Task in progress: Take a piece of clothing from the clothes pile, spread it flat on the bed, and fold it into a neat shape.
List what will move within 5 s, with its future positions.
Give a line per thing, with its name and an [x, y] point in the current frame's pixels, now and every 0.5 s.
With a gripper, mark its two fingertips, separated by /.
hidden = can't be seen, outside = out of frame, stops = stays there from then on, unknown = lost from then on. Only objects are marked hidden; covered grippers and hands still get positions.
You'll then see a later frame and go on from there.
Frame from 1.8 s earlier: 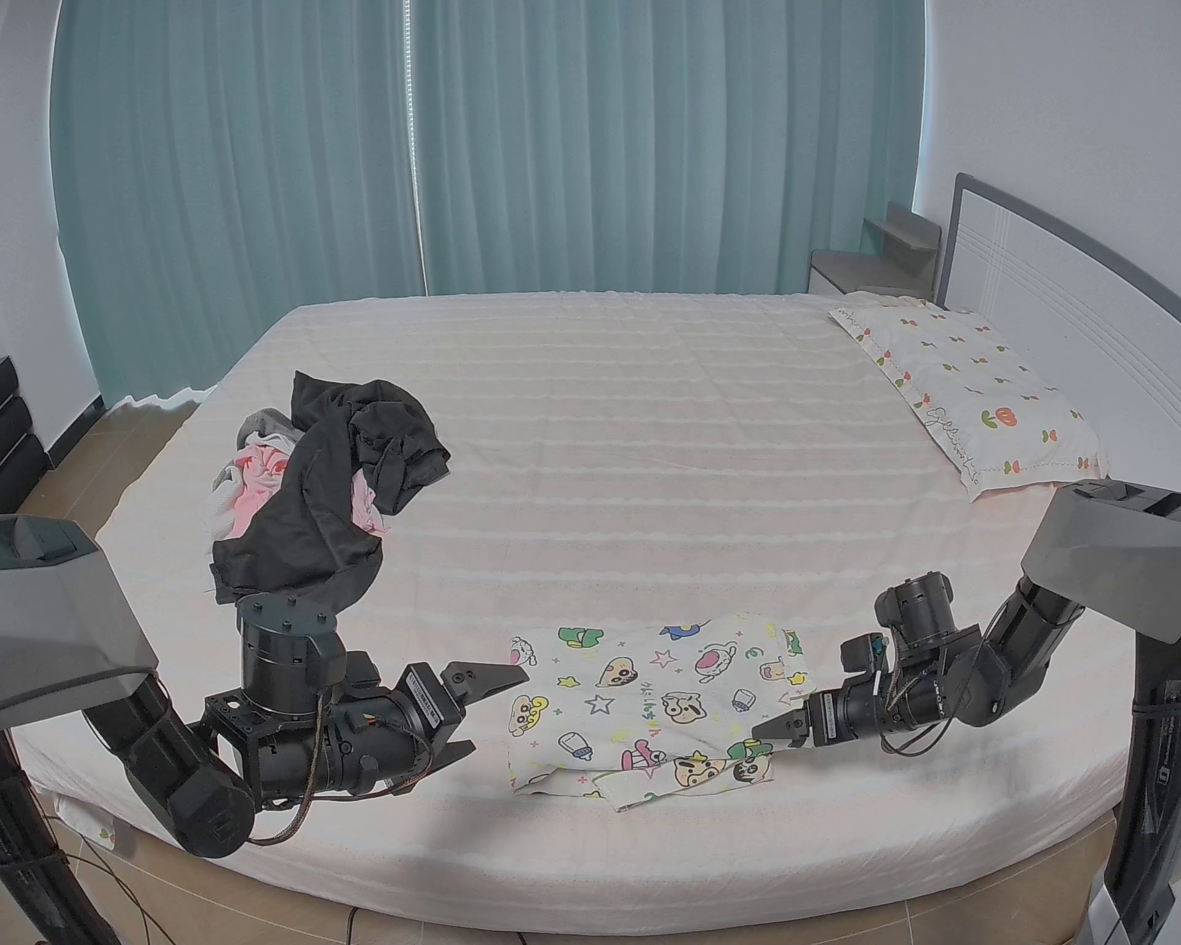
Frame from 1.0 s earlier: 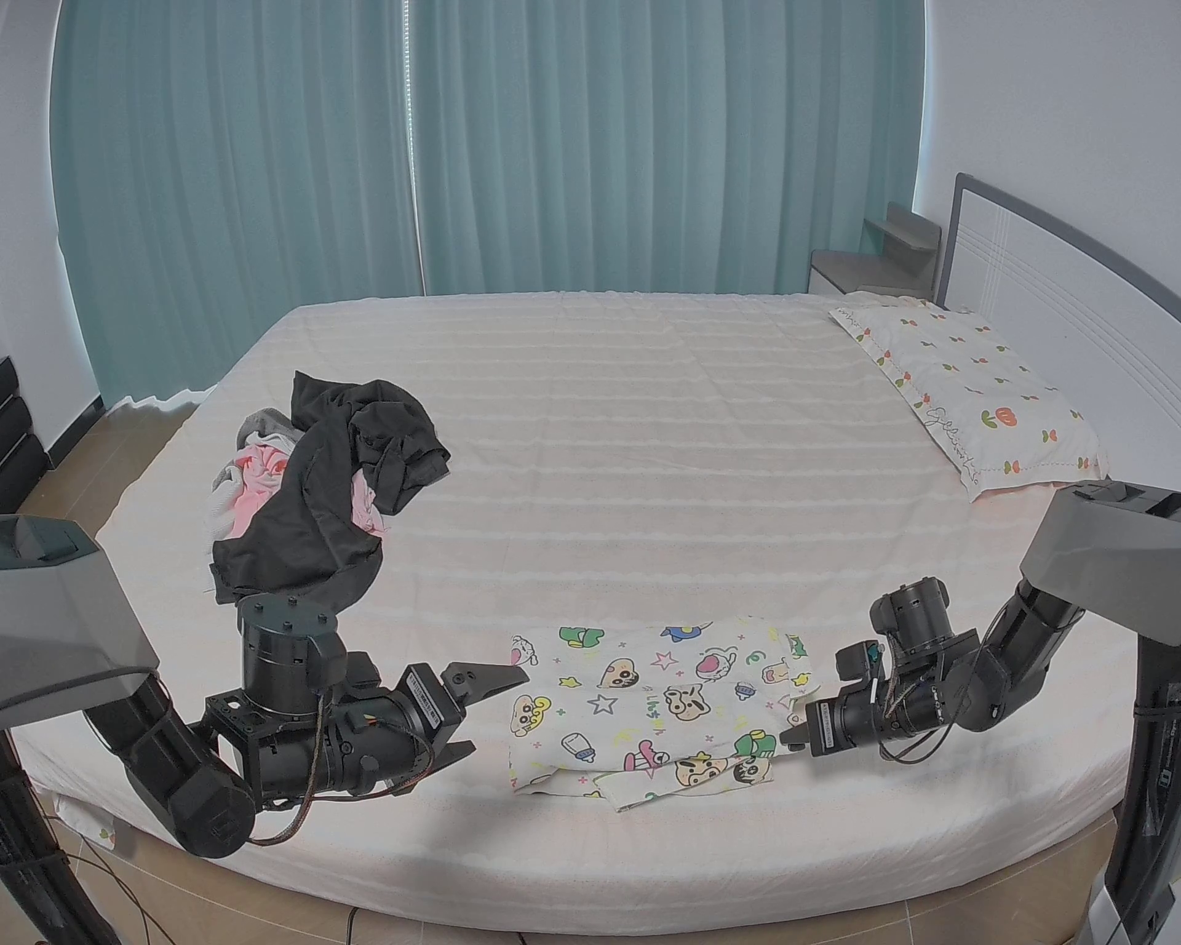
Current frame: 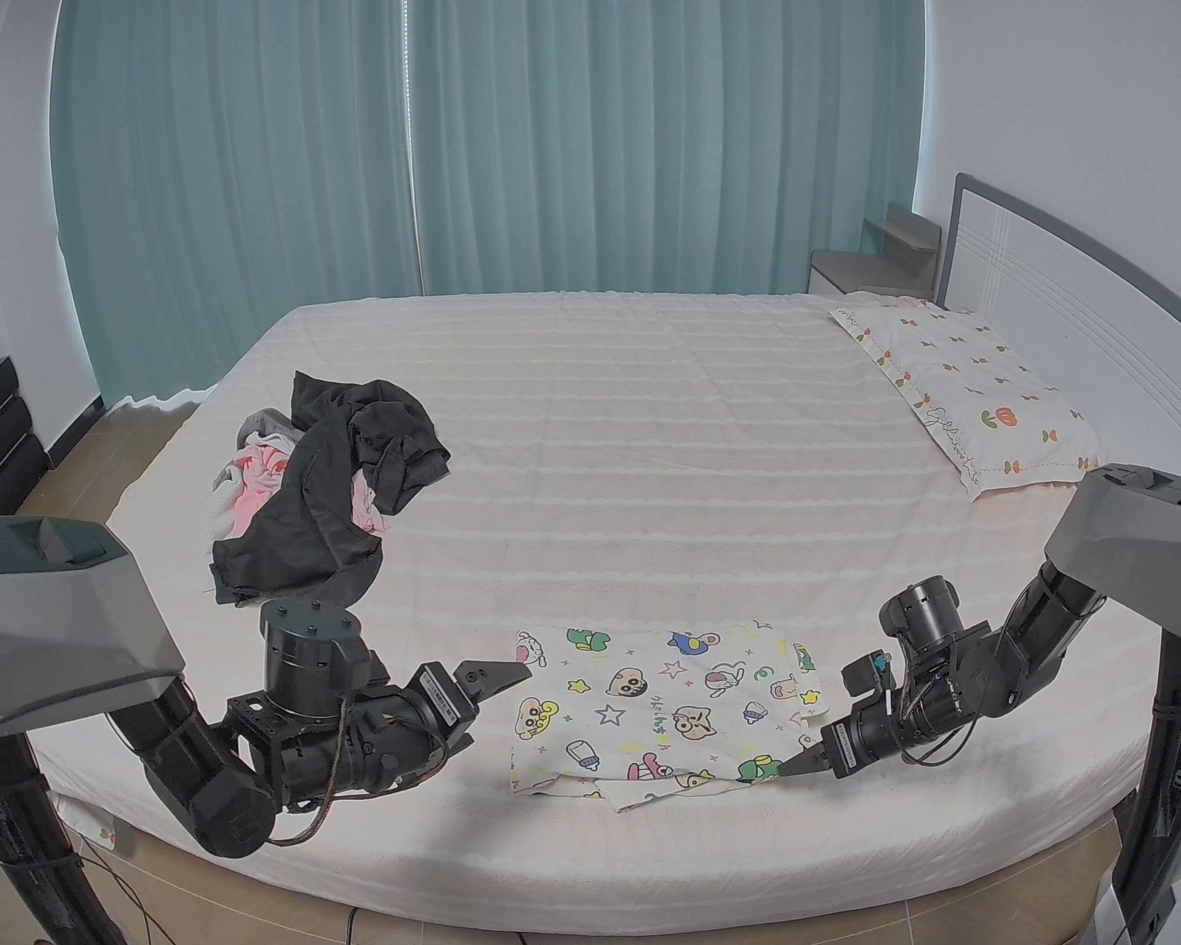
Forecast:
white cartoon-print garment: [664, 707] [664, 707] [664, 707] [662, 707] [661, 710] [662, 708] [664, 701] [667, 693] [672, 685] stops
robot's left gripper: [471, 733]/[528, 671] [481, 728]/[556, 698] [490, 717]/[565, 697] [532, 710]/[606, 692] [568, 708]/[574, 707] [570, 702]/[576, 700] [571, 691]/[578, 689] [581, 678]/[588, 675] stops
robot's right gripper: [777, 770]/[825, 748] [767, 719]/[820, 710] [724, 700]/[784, 703] [705, 714]/[766, 714] [728, 713]/[732, 713] [729, 698]/[733, 699] [731, 690]/[735, 690] [733, 675]/[737, 676] [743, 664]/[747, 665] stops

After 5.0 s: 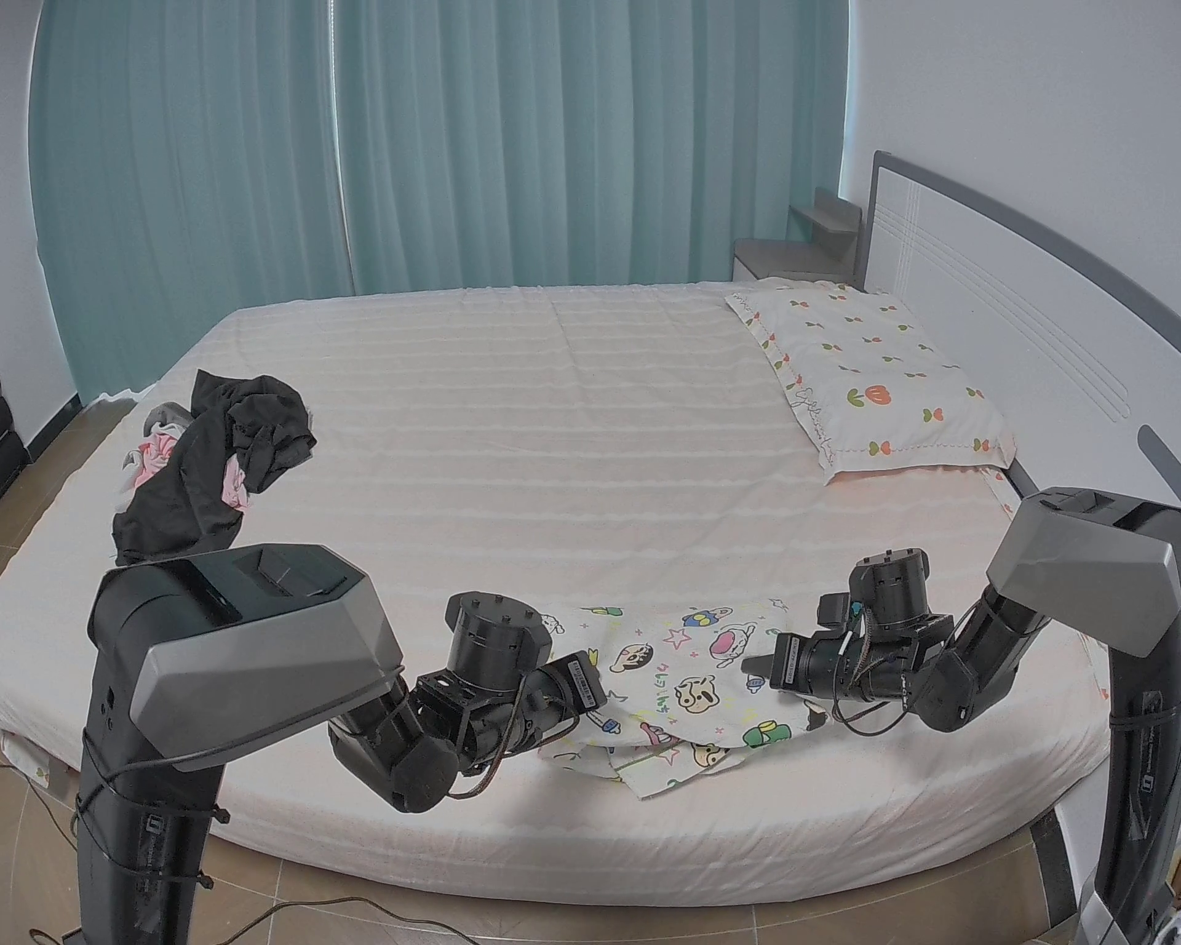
white cartoon-print garment: [675, 687] [666, 695] [656, 703] [646, 711] stops
robot's left gripper: [582, 676]/[588, 673] [569, 694]/[575, 691] [507, 703]/[584, 680] [472, 732]/[553, 735] [457, 742]/[541, 749] [462, 722]/[545, 724] [455, 718]/[537, 716] [427, 644]/[514, 636] [285, 547]/[385, 525] [100, 609]/[178, 608] outside/[43, 696]
robot's right gripper: [745, 664]/[749, 665] [712, 667]/[770, 679] [719, 674]/[779, 685] [745, 733]/[810, 714] [760, 709]/[827, 691] [722, 653]/[789, 648] [735, 650]/[802, 653] [790, 567]/[856, 587] [934, 544]/[1001, 558] [1059, 671]/[1116, 658] [1102, 788]/[1169, 741]

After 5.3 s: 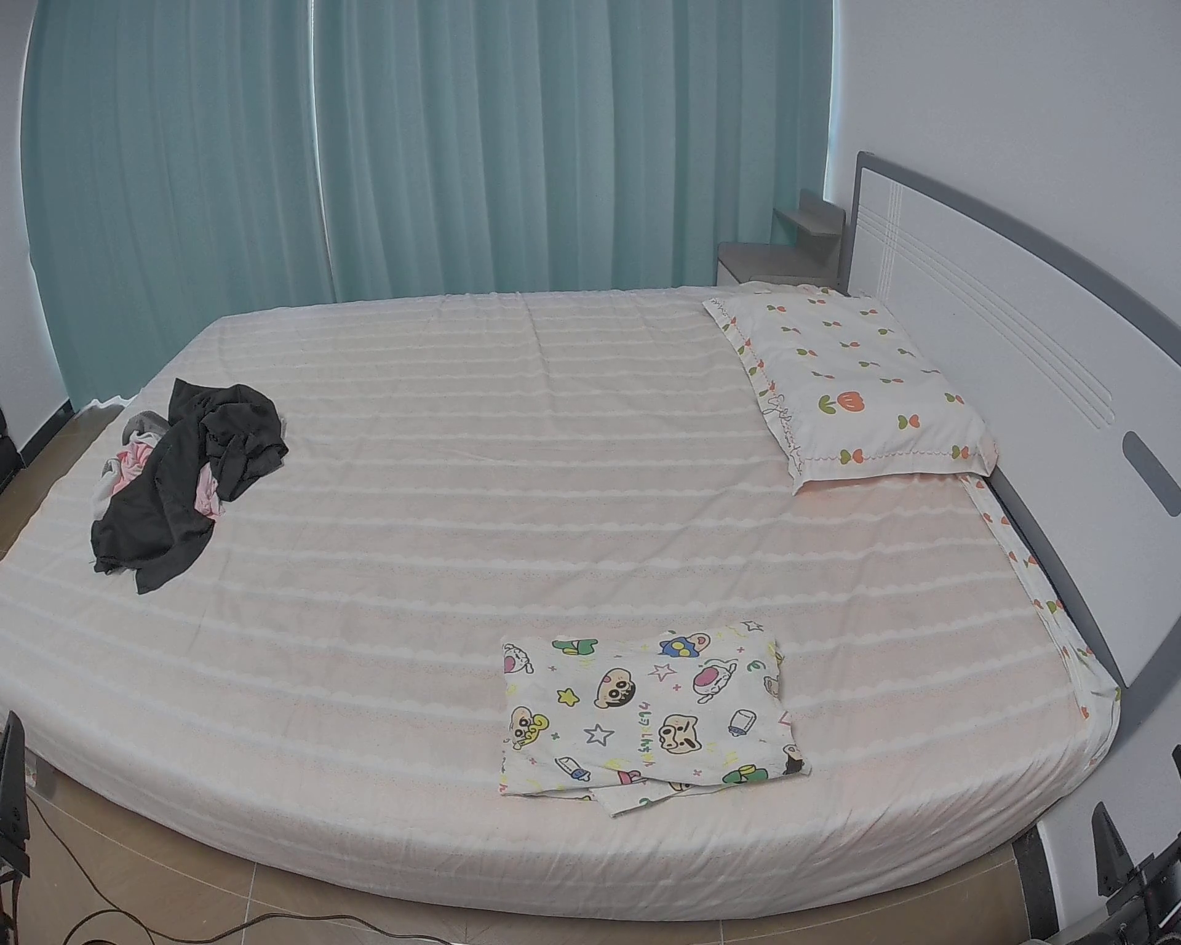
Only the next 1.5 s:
robot's left gripper: outside/[11, 718] outside/[10, 731] outside/[71, 766] [47, 775]/[131, 824]

